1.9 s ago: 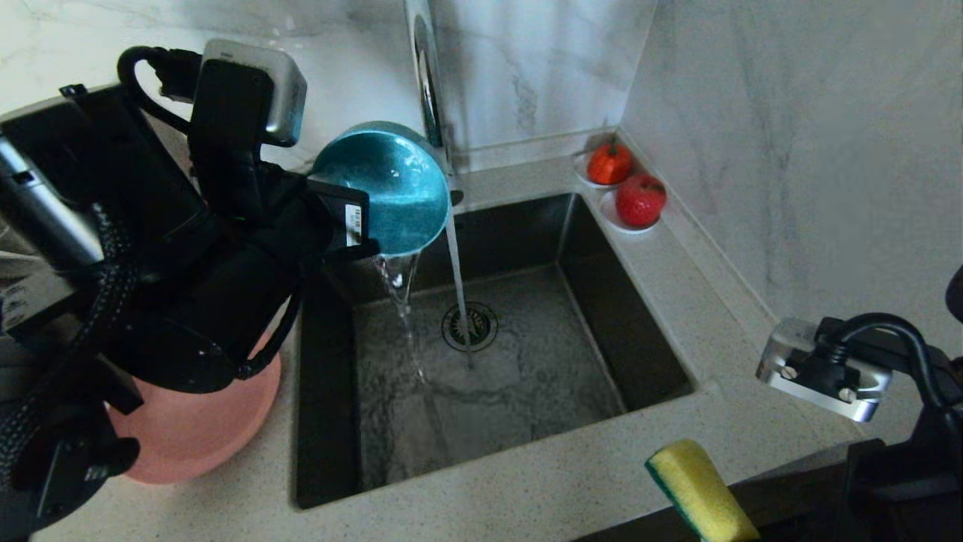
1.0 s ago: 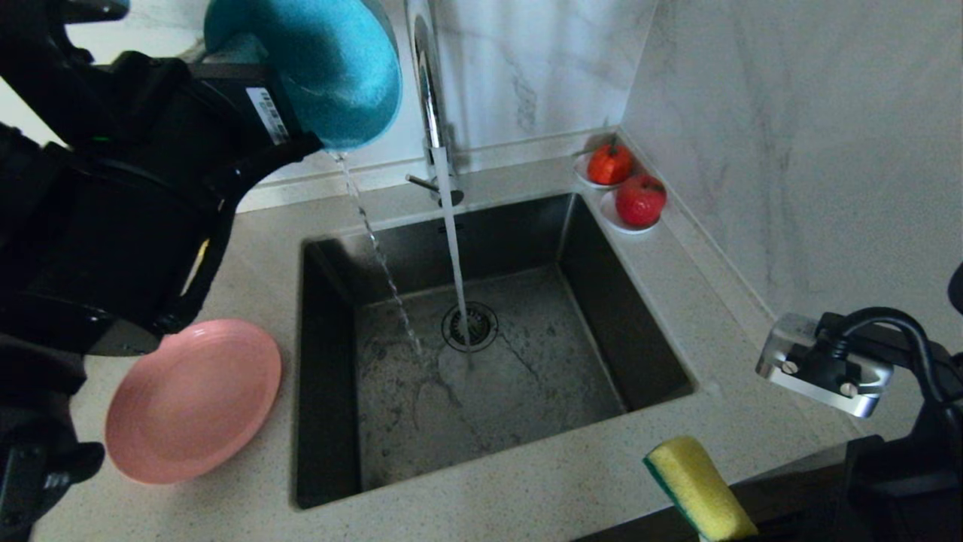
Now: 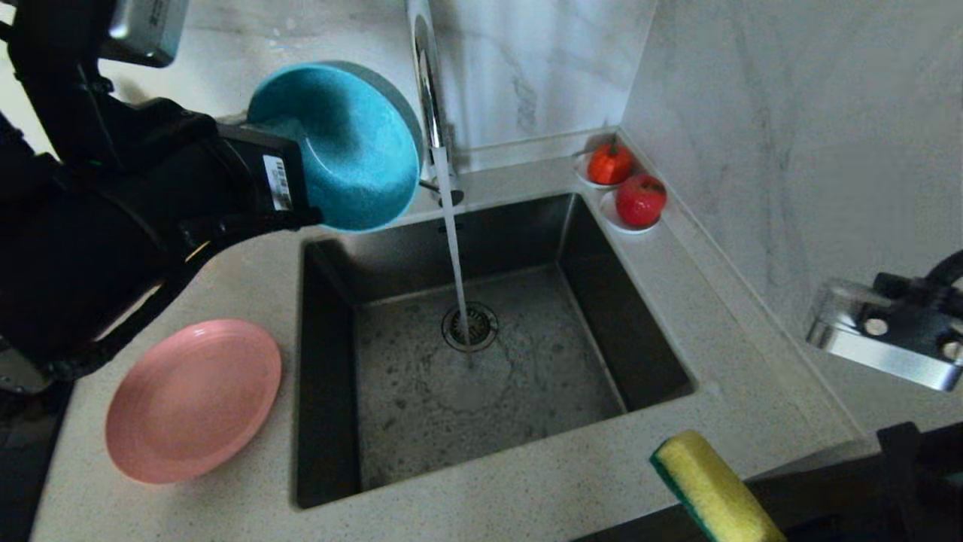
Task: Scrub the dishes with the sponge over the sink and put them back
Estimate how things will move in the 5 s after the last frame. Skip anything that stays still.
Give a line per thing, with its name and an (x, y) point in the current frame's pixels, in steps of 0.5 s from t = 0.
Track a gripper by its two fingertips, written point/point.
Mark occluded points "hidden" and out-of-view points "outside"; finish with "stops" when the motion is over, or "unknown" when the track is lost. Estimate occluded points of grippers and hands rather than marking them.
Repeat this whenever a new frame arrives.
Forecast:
blue bowl: (336, 146) (417, 288) (455, 334) (483, 357) (501, 369) (470, 326) (457, 319) (448, 320) (439, 319) (431, 317) (427, 314)
yellow and green sponge: (725, 509) (811, 529) (749, 535) (651, 537) (561, 538) (523, 511) (493, 483) (479, 447) (479, 418) (484, 393) (482, 367)
robot's left gripper: (294, 112)/(297, 113) (387, 239)/(390, 240) (445, 292)/(448, 294) (477, 318)/(480, 319) (468, 329)/(471, 330) (425, 297)/(428, 298) (414, 276)/(417, 276) (408, 288)/(412, 289) (396, 290)/(399, 291) (382, 272)/(385, 273) (383, 280)/(386, 281)
robot's right gripper: outside outside outside outside outside outside (491, 523)/(493, 522) (469, 450)/(472, 449) (486, 417)/(488, 417) (489, 417)/(491, 417) (479, 372)/(481, 372)

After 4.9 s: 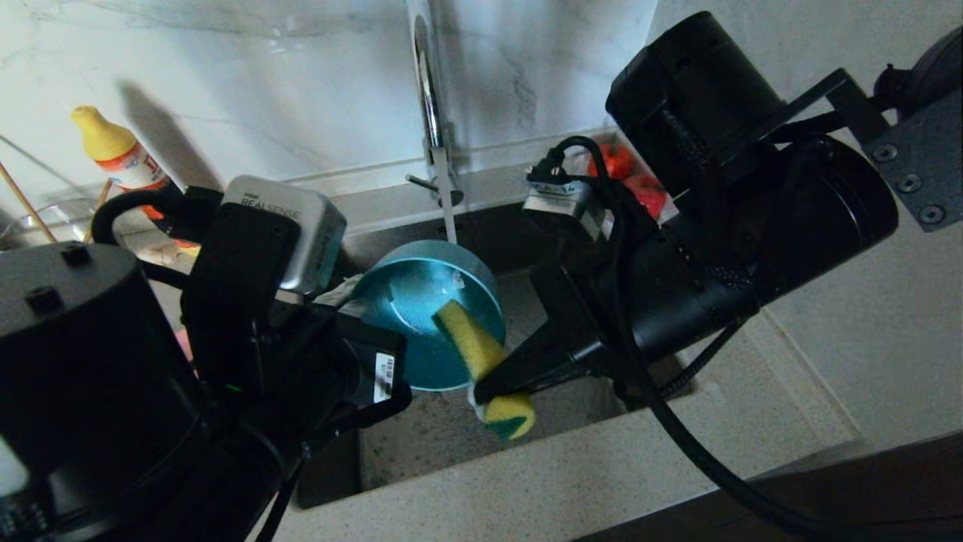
blue bowl: (427, 315) (424, 308) (424, 316) (428, 321) (426, 319) (422, 313) (422, 308) (423, 304) (421, 302) (419, 290) (421, 301)
yellow and green sponge: (483, 369) (473, 351) (463, 334) (473, 329) (464, 333) (448, 343) (463, 328) (480, 302) (454, 337) (453, 385) (482, 314)
robot's left gripper: (383, 280)/(386, 281) (380, 269)/(383, 270) (383, 277)/(387, 278) (385, 287)/(388, 289) (383, 269)/(386, 270) (383, 267)/(386, 268) (379, 273)/(382, 274) (379, 275)/(382, 276) (378, 263)/(381, 264) (374, 253)/(377, 254) (377, 266)/(380, 267)
robot's right gripper: (481, 378)/(483, 379) (469, 357)/(470, 358) (456, 338)/(458, 339) (459, 310)/(461, 311) (471, 347)/(473, 348) (412, 384)/(415, 384) (459, 318)/(460, 319) (481, 274)/(482, 275) (445, 337)/(447, 338) (454, 394)/(456, 395) (491, 289)/(493, 291)

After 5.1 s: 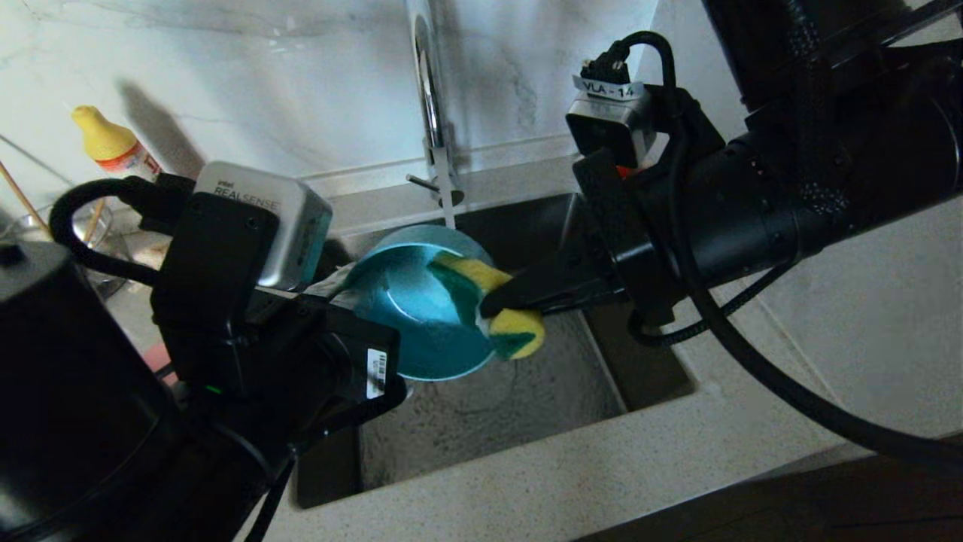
blue bowl: (421, 303) (421, 303) (413, 320) (400, 345) (403, 347) (414, 337) (424, 326) (431, 313) (432, 305) (436, 295) (427, 291)
yellow and green sponge: (486, 304) (505, 347) (575, 345) (669, 321) (712, 324) (727, 341) (736, 351) (738, 355) (735, 369) (734, 377) (726, 379)
robot's left gripper: (378, 269)/(381, 270) (379, 270)/(382, 271) (367, 276)/(370, 277) (355, 315)/(358, 315) (365, 334)/(367, 334) (387, 327)/(389, 327) (391, 323)/(393, 323) (406, 314)/(407, 313) (408, 313)/(410, 313) (414, 306)/(416, 305) (406, 301)/(408, 300)
robot's right gripper: (492, 284)/(494, 285) (494, 346)/(496, 346) (595, 350)/(596, 351) (712, 298)/(712, 300) (739, 320)/(738, 322) (741, 341)/(740, 341) (747, 359)/(746, 359) (749, 353)/(748, 354) (746, 368)/(746, 369) (743, 377)/(743, 378) (732, 377)/(732, 378)

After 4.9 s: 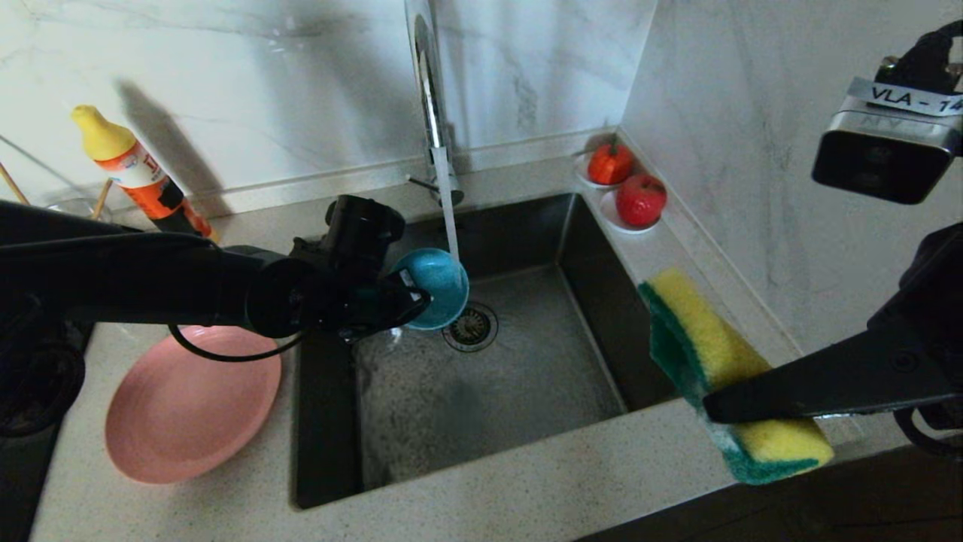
blue bowl: (427, 289) (429, 300) (432, 305) (435, 309) (438, 313) (440, 315) (415, 323) (378, 311) (346, 283) (341, 255) (330, 240)
yellow and green sponge: (728, 379) (711, 374) (709, 376) (708, 378) (707, 381) (707, 387) (710, 392) (720, 391) (733, 387) (737, 392) (743, 402)
robot's left gripper: (407, 301)/(408, 300) (408, 312)/(409, 311) (402, 321)/(404, 320) (404, 323)/(406, 322) (417, 327)/(419, 326) (422, 328)/(423, 327) (405, 339)/(407, 338) (338, 316)/(340, 316) (311, 264)/(314, 264) (306, 231)/(308, 232) (296, 225)/(298, 226)
robot's right gripper: (736, 379)/(736, 379) (718, 374)/(718, 375) (716, 375)/(716, 375) (716, 375)/(716, 376) (712, 382)/(712, 382) (711, 390)/(711, 390) (715, 390)/(715, 390) (726, 389)/(726, 390) (738, 386)/(738, 386) (742, 392)/(742, 392) (749, 405)/(749, 405)

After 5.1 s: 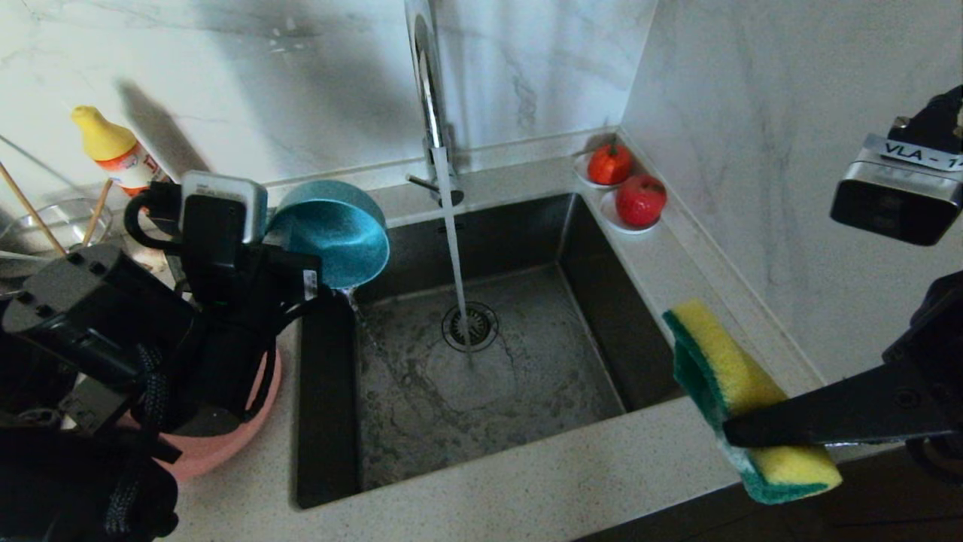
blue bowl: (327, 236) (284, 152) (241, 75) (213, 50) (280, 202) (284, 275) (169, 292) (100, 344) (31, 395) (5, 411) (5, 406)
yellow and green sponge: (745, 405) (746, 403) (746, 403) (744, 408) (757, 423) (777, 456) (785, 450) (784, 447) (783, 444) (779, 443) (770, 444)
robot's left gripper: (287, 210)/(290, 210) (234, 127)/(238, 127) (181, 47)/(185, 47) (144, 9)/(149, 9) (231, 180)/(234, 180) (251, 255)/(254, 256) (121, 297)/(124, 296) outside outside outside outside
robot's right gripper: (749, 405)/(749, 406) (751, 404)/(751, 404) (750, 404)/(750, 404) (748, 407)/(748, 407) (759, 423)/(759, 423) (780, 459)/(780, 459) (786, 452)/(786, 452) (779, 445)/(780, 446) (780, 445)/(780, 445) (773, 439)/(774, 440) (764, 444)/(764, 444)

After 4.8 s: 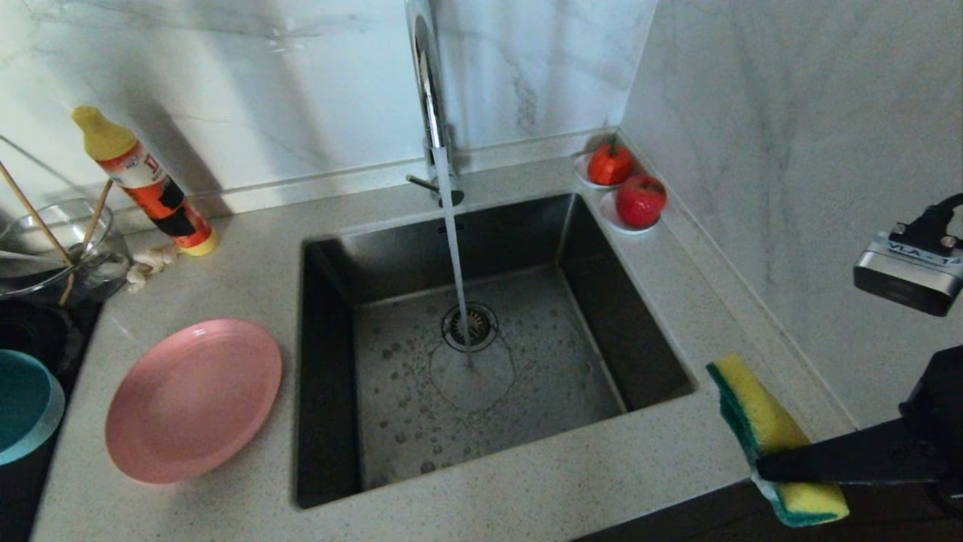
yellow and green sponge: (775, 444) (762, 443) (758, 444) (754, 447) (755, 447) (757, 451) (759, 455) (760, 457) (757, 459) (754, 461) (751, 465)
robot's left gripper: outside outside outside outside outside outside outside/(84, 388) (24, 492)/(125, 411) (56, 492)/(148, 416) (83, 487)/(164, 412) (96, 465)/(168, 395)
robot's right gripper: (771, 443)/(771, 443) (756, 443)/(756, 443) (752, 444)/(753, 444) (750, 445)/(751, 445) (750, 446)/(751, 446) (750, 451)/(750, 452) (754, 455)/(755, 455) (753, 455)/(754, 455) (752, 466)/(753, 466) (747, 462)/(747, 462) (743, 465)/(744, 465)

